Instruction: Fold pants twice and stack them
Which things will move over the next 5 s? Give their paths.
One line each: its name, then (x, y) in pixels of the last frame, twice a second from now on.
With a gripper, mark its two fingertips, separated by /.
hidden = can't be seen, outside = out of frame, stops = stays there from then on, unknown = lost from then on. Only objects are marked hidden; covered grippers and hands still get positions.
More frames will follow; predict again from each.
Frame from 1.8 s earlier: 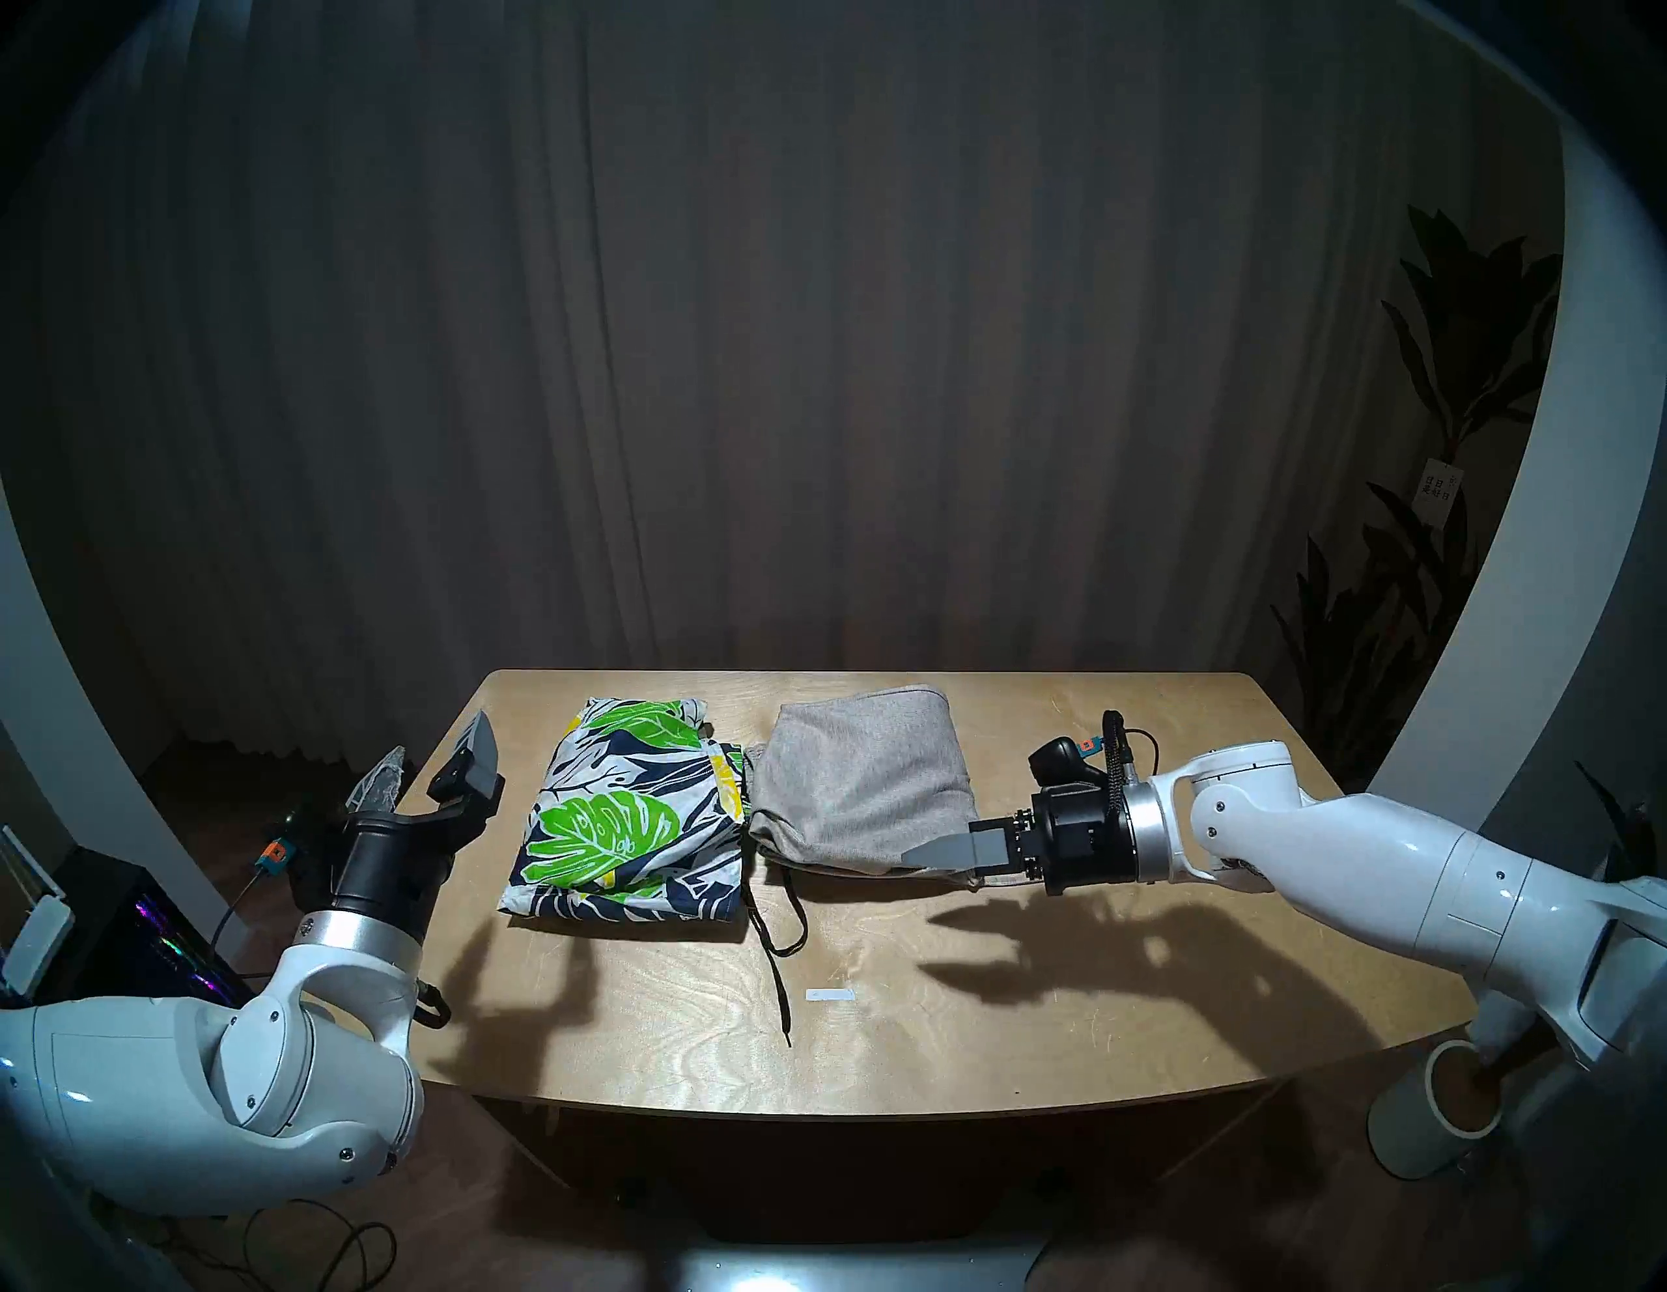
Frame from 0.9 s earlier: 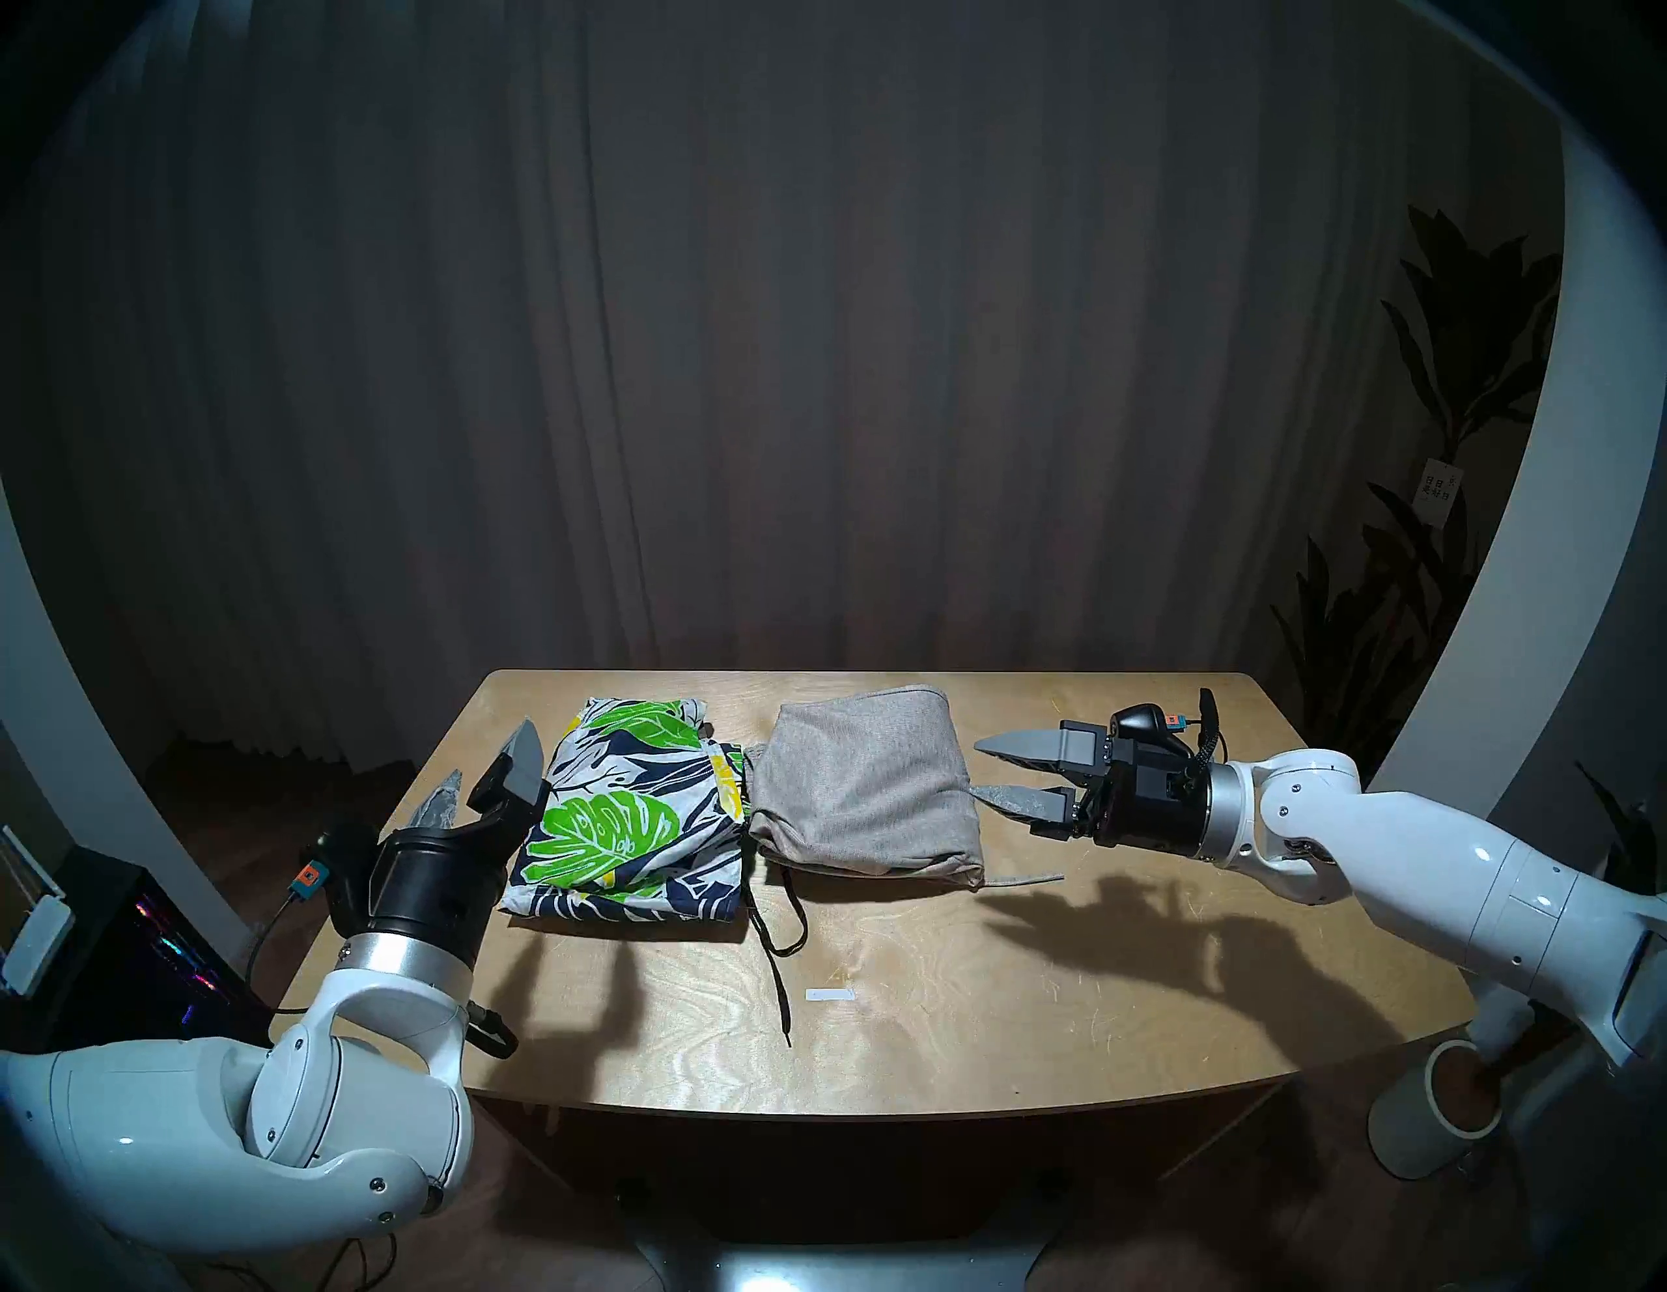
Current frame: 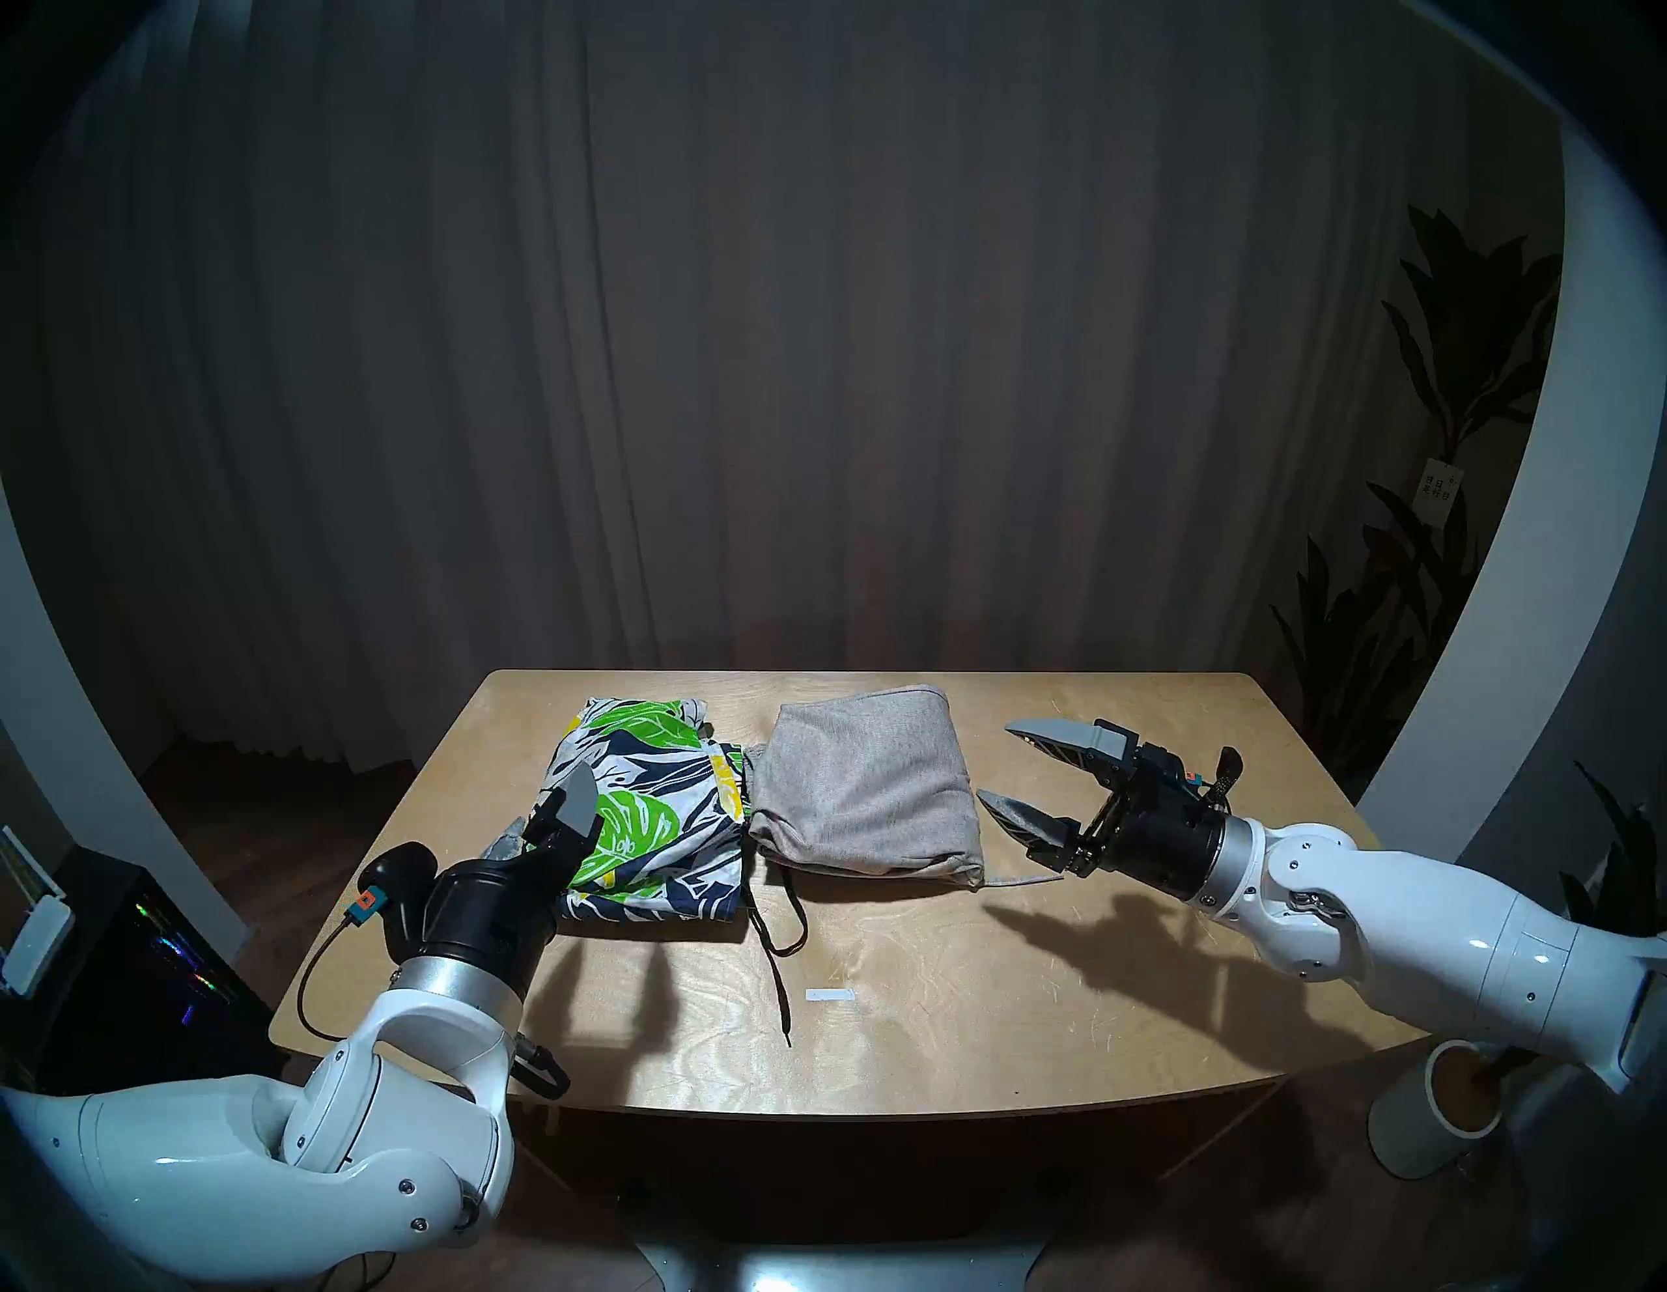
robot's left gripper: (526, 817)/(584, 769) (546, 835)/(601, 786) (573, 845)/(625, 795) (610, 841)/(656, 789) (657, 826)/(696, 773) (711, 823)/(741, 769) (750, 837)/(760, 775) (770, 850)/(770, 783) (769, 866)/(781, 798) (782, 889)/(801, 822) (774, 879)/(797, 812)
robot's right gripper: (979, 791)/(1006, 731) (1002, 784)/(1036, 720) (1024, 787)/(1056, 722) (1040, 785)/(1072, 719) (1045, 779)/(1078, 711) (1059, 795)/(1087, 724) (1085, 816)/(1106, 742) (1083, 832)/(1100, 760) (1036, 862)/(1051, 789) (1027, 867)/(1044, 796) (1010, 902)/(1021, 830)

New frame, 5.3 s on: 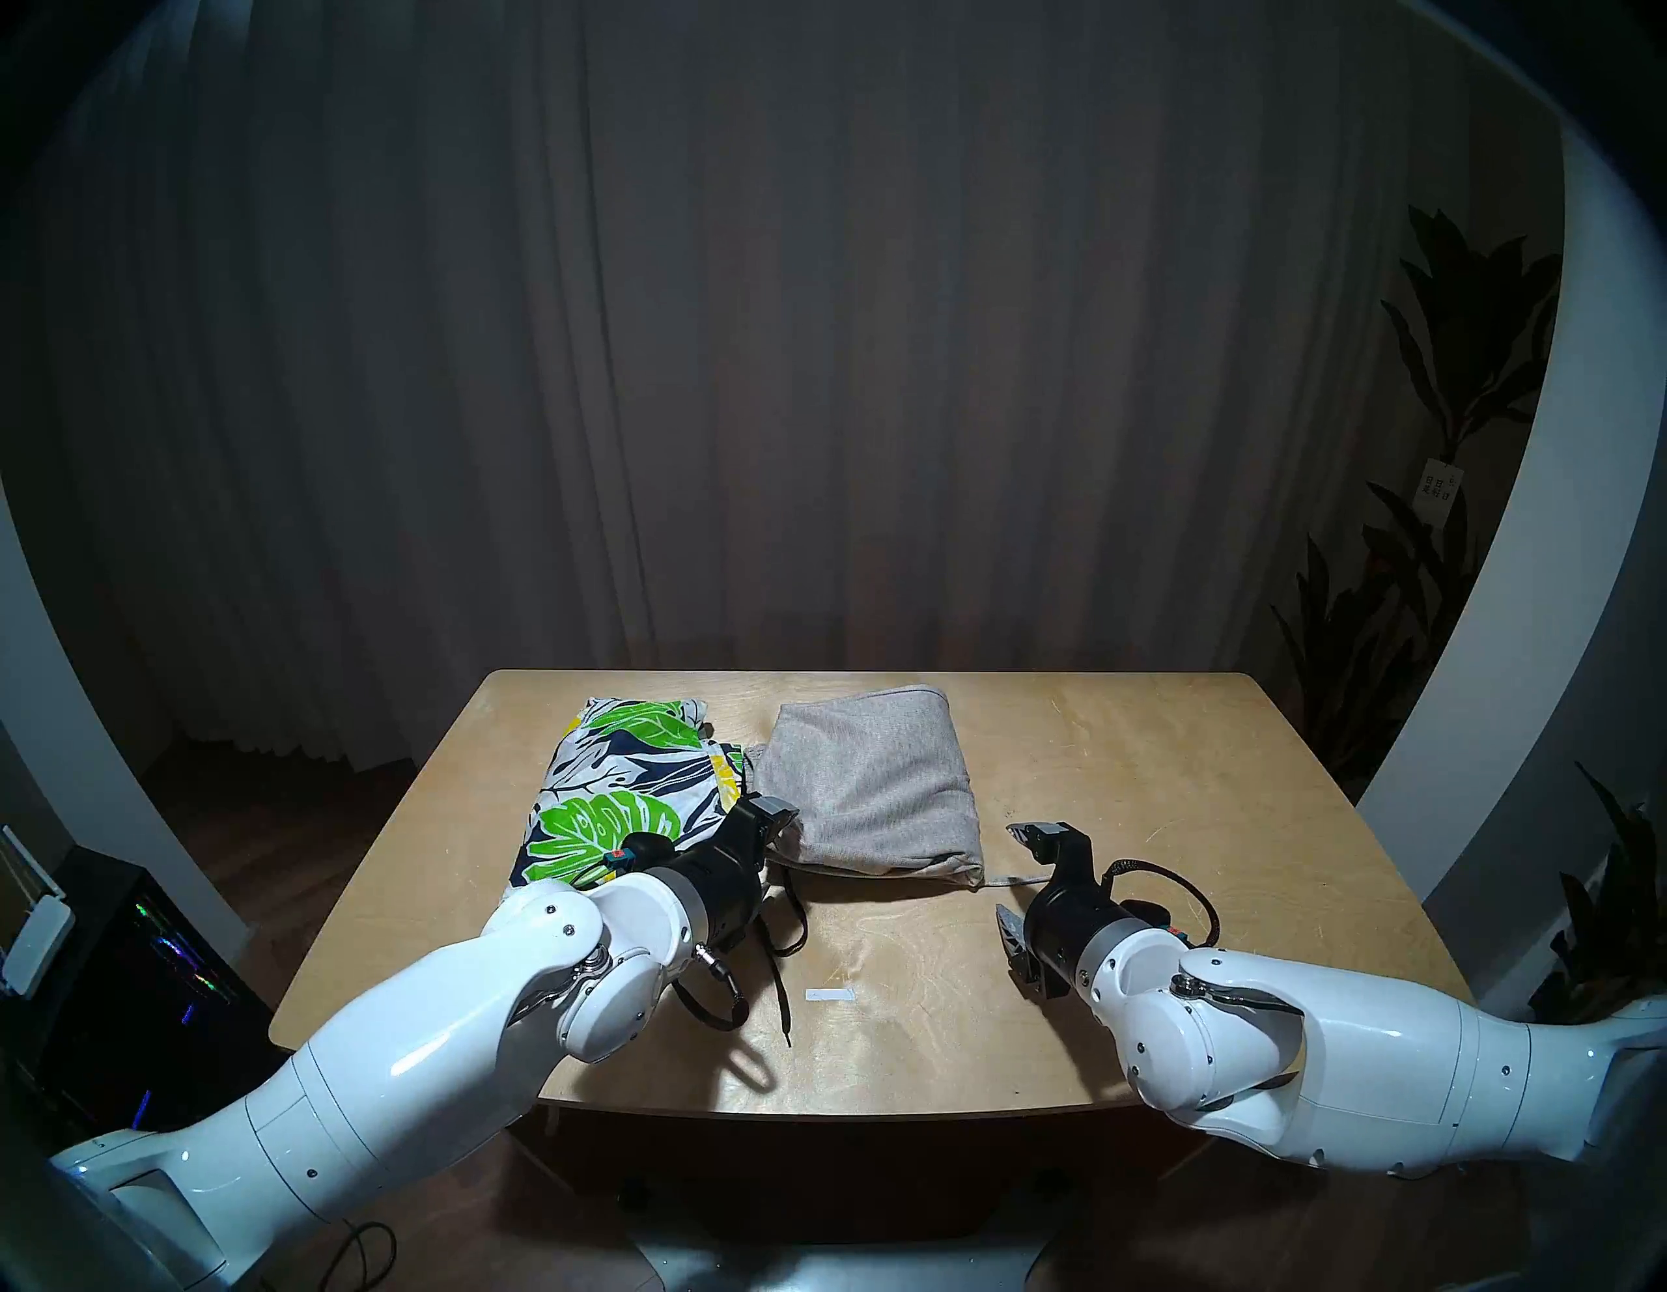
folded gray pants: (867, 787) (867, 787) (867, 787) (867, 786) (867, 783) (866, 780) (865, 776) (873, 760) (878, 744) (878, 730) (875, 704)
robot's left gripper: (772, 882)/(798, 816) (773, 883)/(802, 818) (784, 874)/(816, 811) (791, 867)/(823, 805) (794, 856)/(825, 795) (798, 854)/(828, 795) (815, 827)/(818, 821) (830, 805)/(833, 799) (838, 779)/(841, 774) (832, 746)/(835, 740) (820, 707)/(823, 702)
robot's right gripper: (997, 901)/(1007, 829) (986, 897)/(994, 826) (964, 887)/(971, 817) (953, 875)/(962, 807) (943, 863)/(949, 797) (937, 858)/(943, 796) (939, 831)/(940, 817) (956, 801)/(957, 795) (964, 751)/(965, 746) (965, 716)/(966, 710) (959, 673)/(961, 668)

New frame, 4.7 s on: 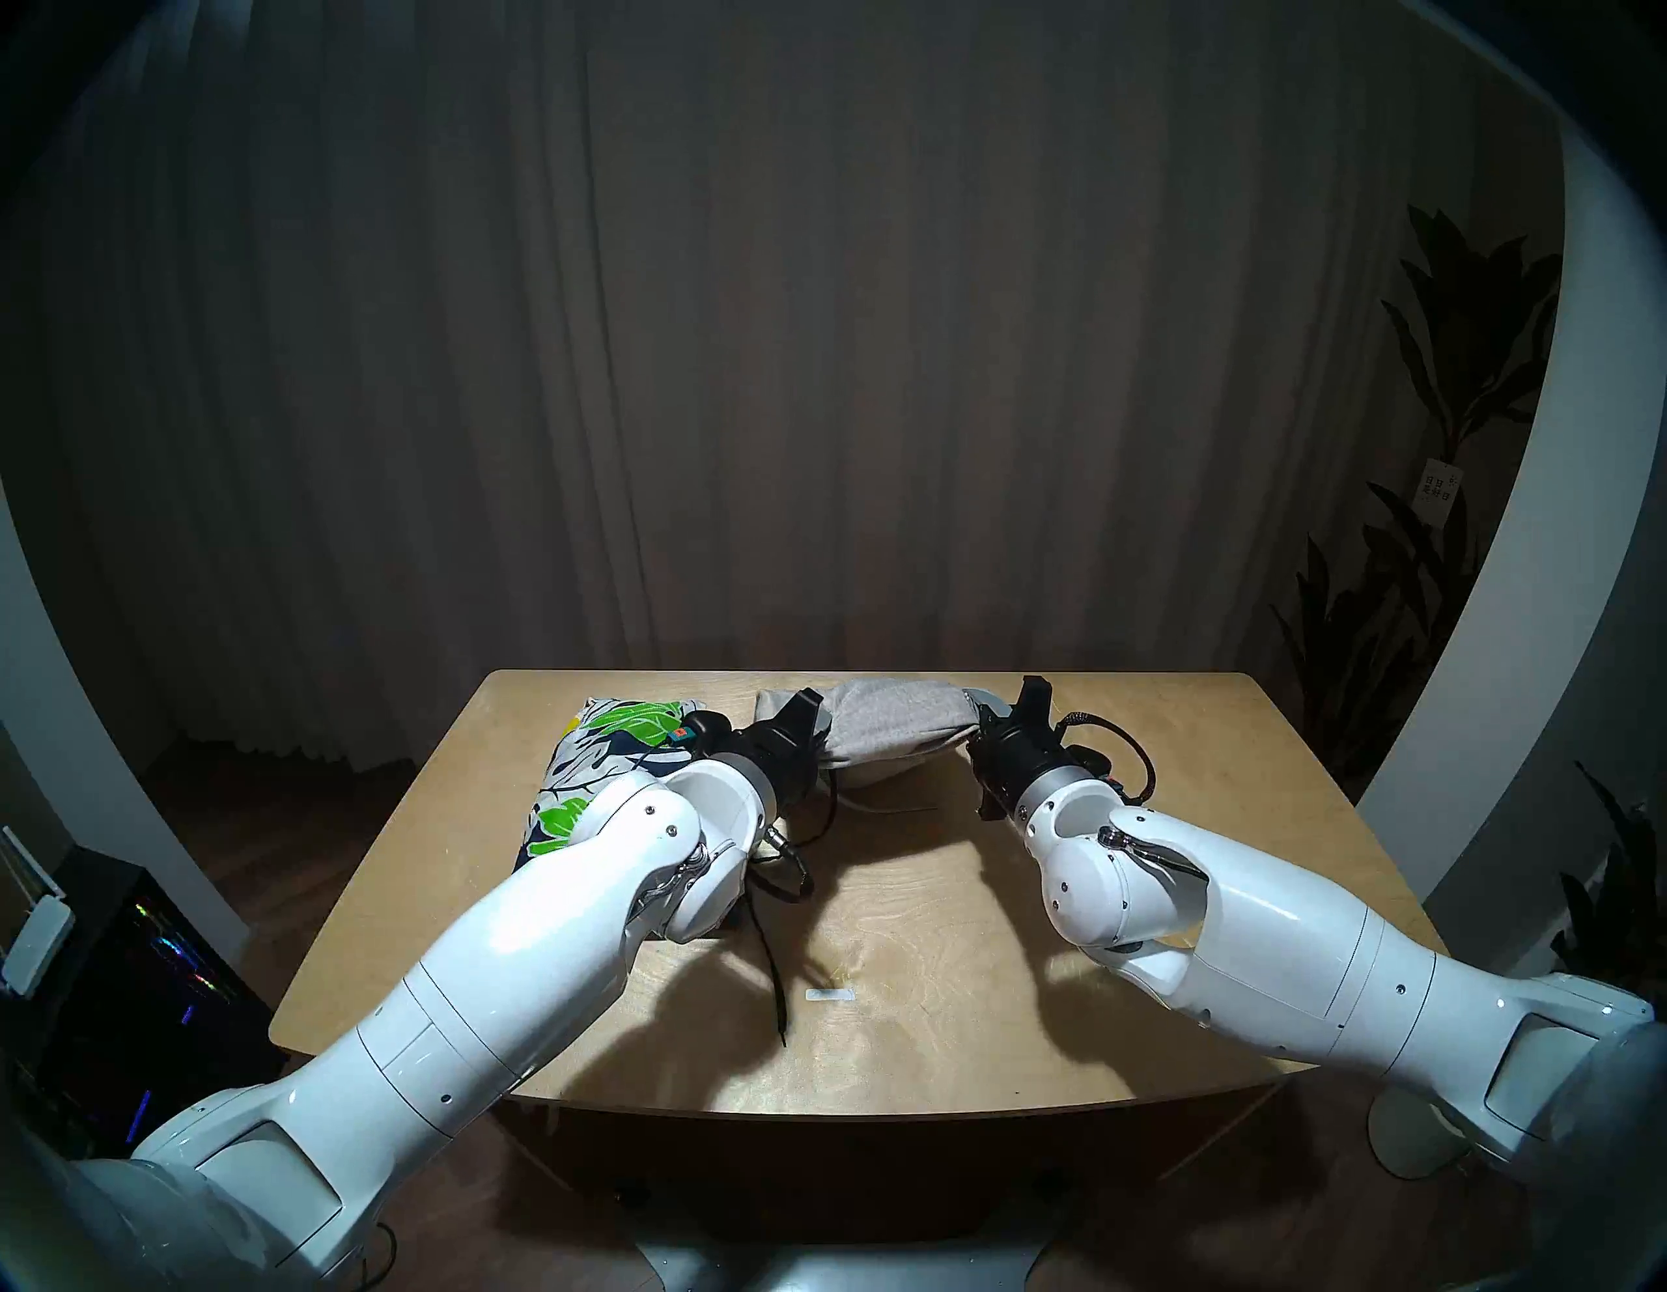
folded gray pants: (878, 724) (873, 690) (857, 651) (806, 631) (755, 611) (699, 594) (654, 642) (622, 704) (633, 758) (634, 778) (633, 790)
robot's left gripper: (827, 730)/(830, 724) (815, 689)/(818, 683) (796, 645)/(799, 639) (749, 612)/(752, 606) (681, 597)/(684, 592) (633, 579)/(636, 573) (588, 623)/(590, 618) (568, 703)/(571, 699) (578, 766)/(581, 762) (578, 802)/(581, 798) (547, 835)/(582, 797)
robot's right gripper: (963, 700)/(965, 695) (957, 657)/(959, 652) (944, 613)/(946, 608) (902, 576)/(905, 571) (837, 569)/(839, 564) (782, 554)/(783, 550) (724, 609)/(725, 606) (685, 666)/(685, 663) (687, 751)/(686, 748) (705, 783)/(704, 780) (722, 818)/(711, 782)

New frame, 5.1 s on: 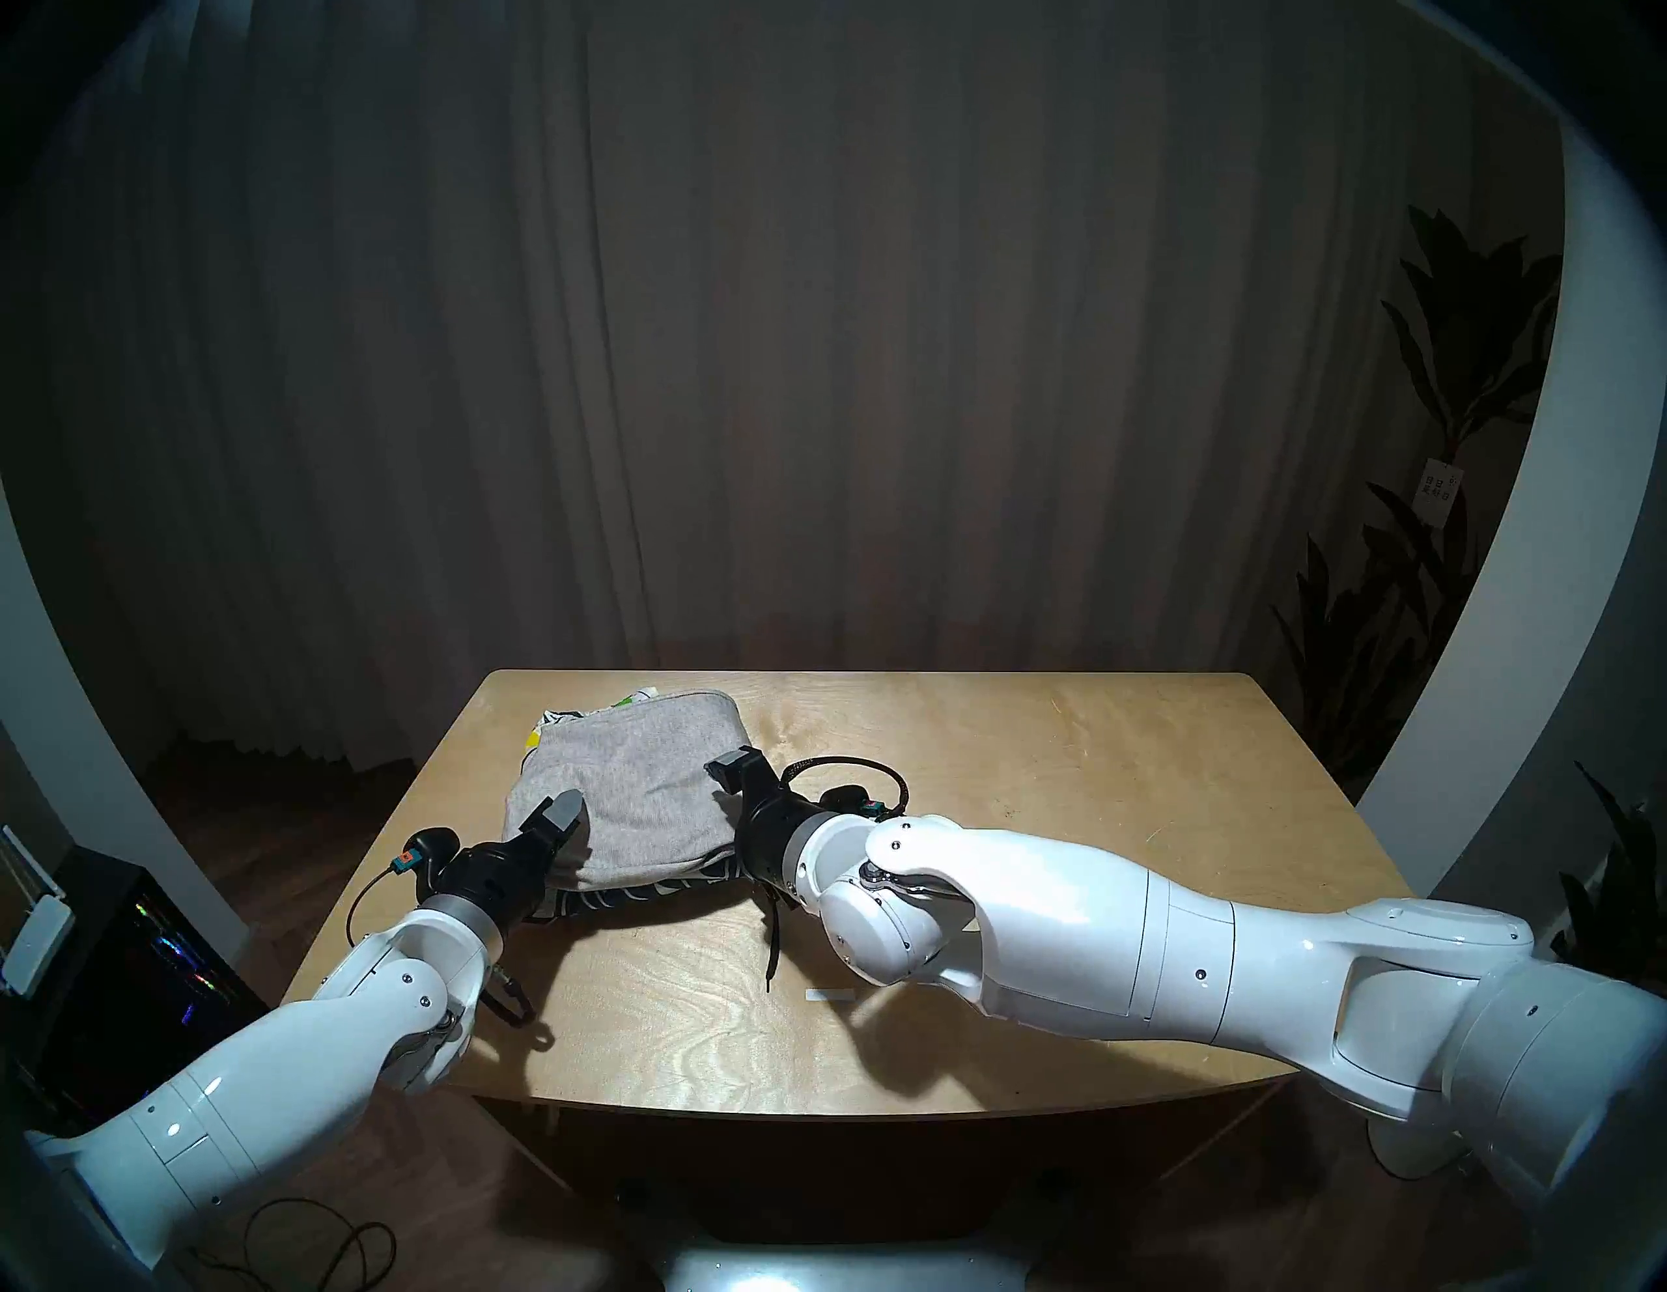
robot's left gripper: (542, 838)/(580, 797) (497, 825)/(538, 782) (495, 758)/(546, 726) (523, 685)/(583, 668) (569, 676)/(635, 676) (572, 670)/(640, 677) (580, 666)/(649, 675) (586, 650)/(655, 661) (602, 638)/(670, 653) (621, 627)/(686, 646) (602, 606)/(665, 625)
robot's right gripper: (726, 834)/(706, 772) (743, 856)/(717, 785) (877, 748)/(857, 682) (1044, 664)/(1020, 606) (1143, 613)/(1109, 566) (1173, 585)/(1133, 547) (1190, 591)/(1146, 561) (1186, 604)/(1138, 581) (1167, 630)/(1117, 614) (1164, 623)/(1112, 611) (1157, 602)/(1105, 593)

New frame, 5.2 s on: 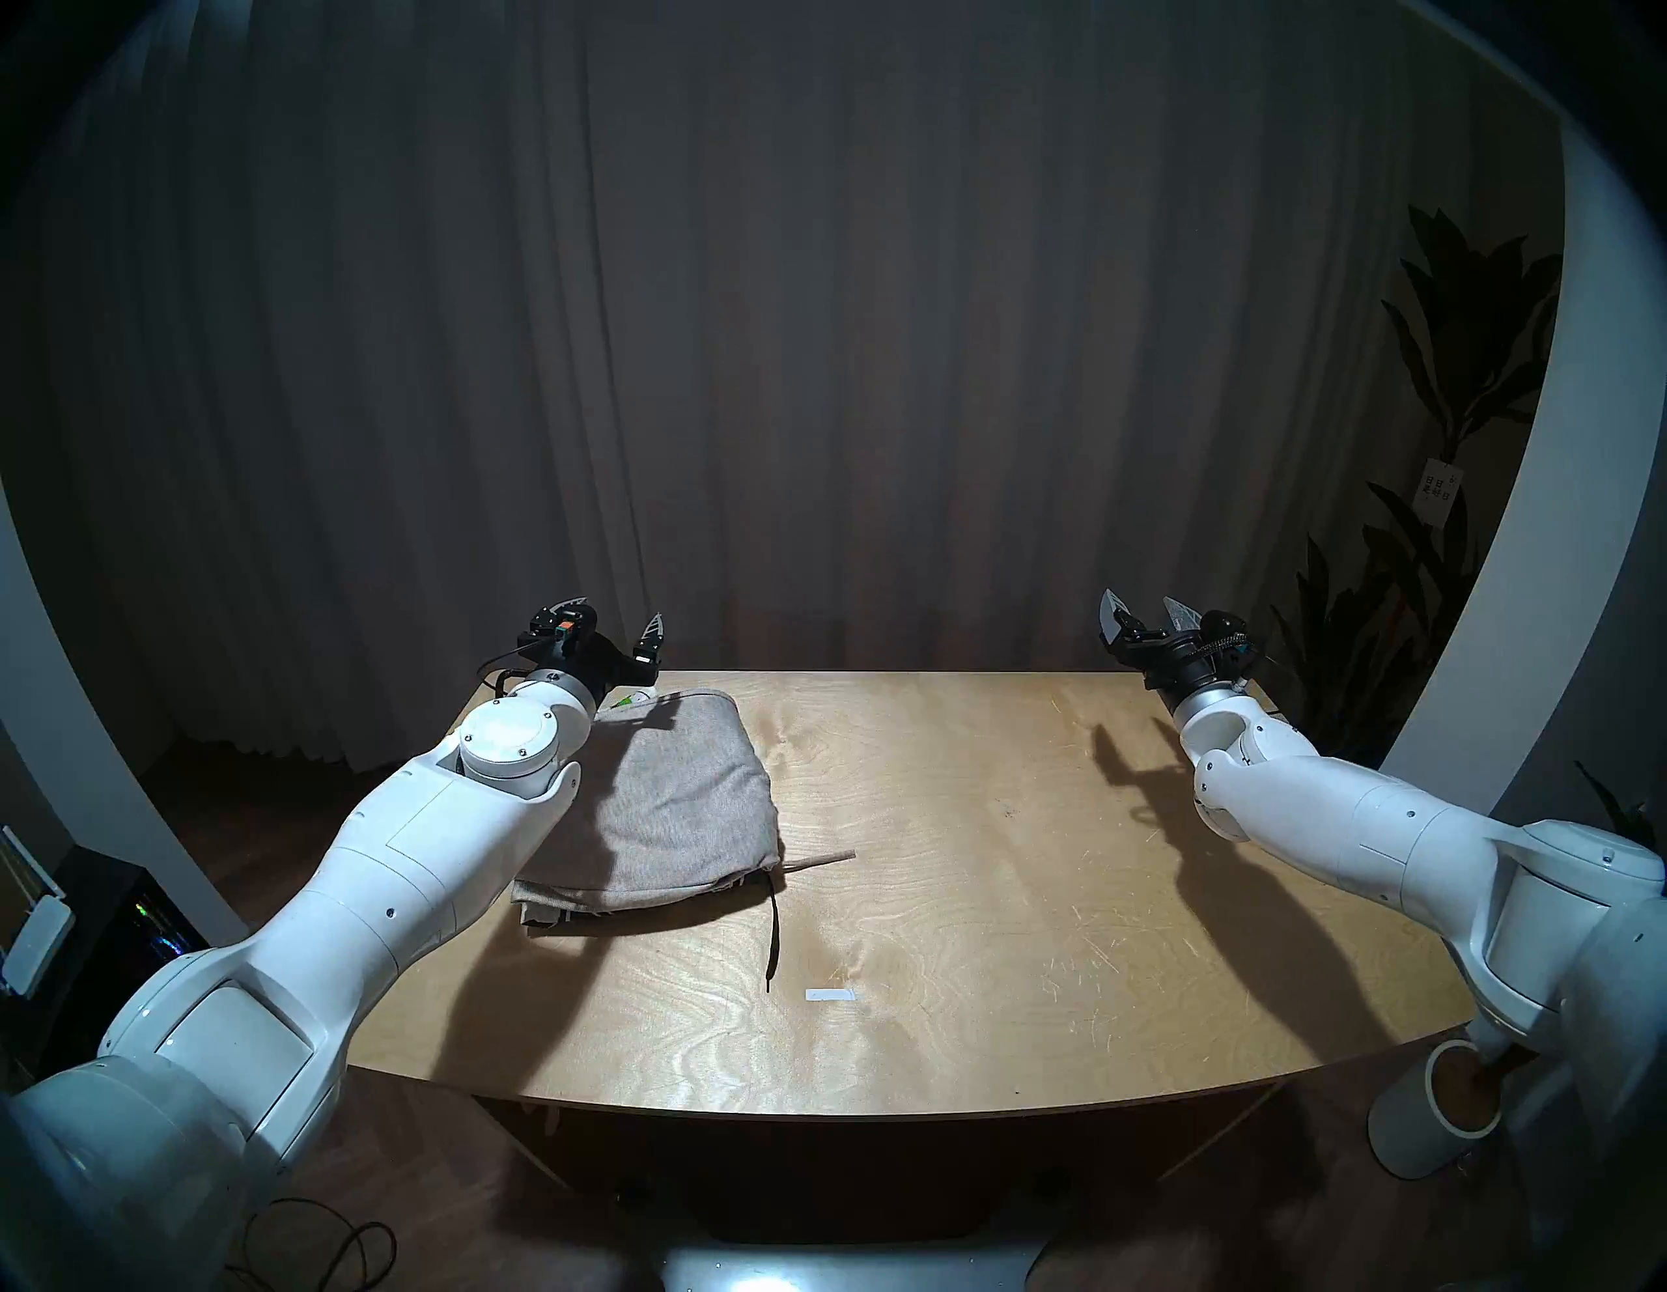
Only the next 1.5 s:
robot's left gripper: (590, 601)/(654, 618) (585, 604)/(649, 617) (565, 624)/(631, 634) (562, 623)/(628, 633)
robot's right gripper: (1163, 598)/(1108, 590) (1124, 603)/(1073, 594) (1131, 613)/(1081, 601) (1132, 616)/(1083, 603)

